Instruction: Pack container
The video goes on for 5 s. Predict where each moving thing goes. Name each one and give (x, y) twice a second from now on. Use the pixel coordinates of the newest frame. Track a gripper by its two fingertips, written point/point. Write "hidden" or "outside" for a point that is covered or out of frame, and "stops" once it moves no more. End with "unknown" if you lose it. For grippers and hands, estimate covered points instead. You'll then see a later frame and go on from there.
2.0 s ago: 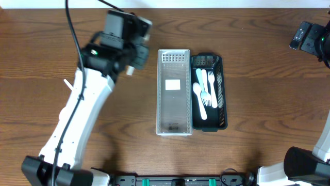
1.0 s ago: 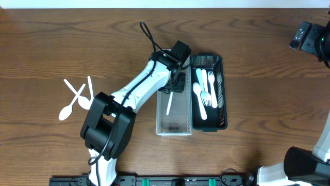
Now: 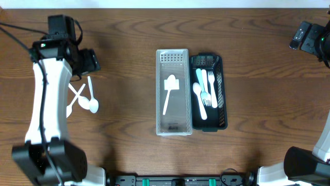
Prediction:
white plastic spoon: (92, 96) (92, 96) (93, 96) (95, 96) (96, 96) (98, 96) (100, 95) (115, 90) (163, 79) (172, 94) (175, 100)
robot's left gripper: (71, 73)/(94, 66) (88, 91)/(108, 86) (90, 92)/(109, 87) (90, 94)/(109, 89) (96, 94)/(102, 92) (98, 93)/(101, 92) (99, 93)/(100, 93) (111, 80)/(112, 80) (171, 72)/(171, 72) (168, 87)/(174, 89) (150, 66)/(168, 73)

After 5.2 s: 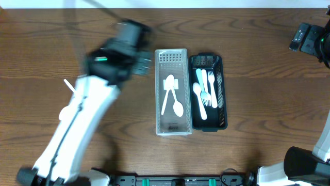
white plastic spoon: (72, 103) (72, 103) (72, 103) (72, 103) (72, 103) (72, 103) (72, 103) (71, 102) (70, 101) (73, 93) (80, 82)
robot's left gripper: (105, 51)/(132, 56) (32, 78)/(62, 80) (54, 94)/(76, 97) (52, 94)/(74, 101) (53, 95)/(73, 103) (56, 90)/(75, 100) (56, 91)/(75, 101) (64, 96)/(76, 102) (71, 96)/(74, 97) (73, 96)/(74, 96) (84, 72)/(85, 72)

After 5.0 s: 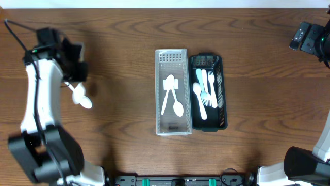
white plastic spoon: (80, 82) (140, 79) (169, 97) (171, 106) stops
white plastic spoon: (79, 95) (79, 95) (79, 95) (79, 95) (79, 95) (79, 95) (79, 95) (81, 94) (82, 93) (90, 89) (128, 68)
robot's left gripper: (84, 72)/(85, 72) (150, 70)/(151, 71) (175, 92)/(176, 92) (166, 95)/(179, 99) (94, 54)/(124, 52) (54, 88)/(74, 71) (72, 100)/(89, 84) (75, 96)/(87, 85) (81, 91)/(82, 90) (83, 91)/(83, 91) (142, 62)/(143, 62)

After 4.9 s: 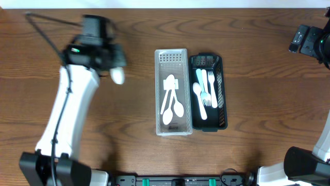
white plastic spoon: (113, 62) (170, 85) (171, 91) (167, 98) stops
robot's left gripper: (116, 57)/(116, 57) (177, 79)/(178, 79) (172, 82)/(179, 85) (163, 70)/(175, 75) (86, 35)/(117, 34) (73, 43)/(104, 43) (76, 104)/(105, 101) (75, 112)/(105, 109) stops
robot's right gripper: (295, 42)/(329, 53) (291, 44)/(323, 55) (284, 49)/(315, 59) (280, 39)/(310, 49) (230, 13)/(261, 10) (238, 27)/(270, 24) (239, 87)/(269, 86) (239, 119)/(267, 118) (239, 120)/(267, 120) (249, 118)/(279, 120) (239, 103)/(268, 103)

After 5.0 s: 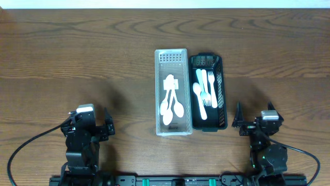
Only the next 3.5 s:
robot's left gripper: (76, 112)/(105, 109) (76, 112)/(105, 109) (76, 112)/(105, 109) (84, 117)/(113, 116) (91, 104)/(119, 105) stops

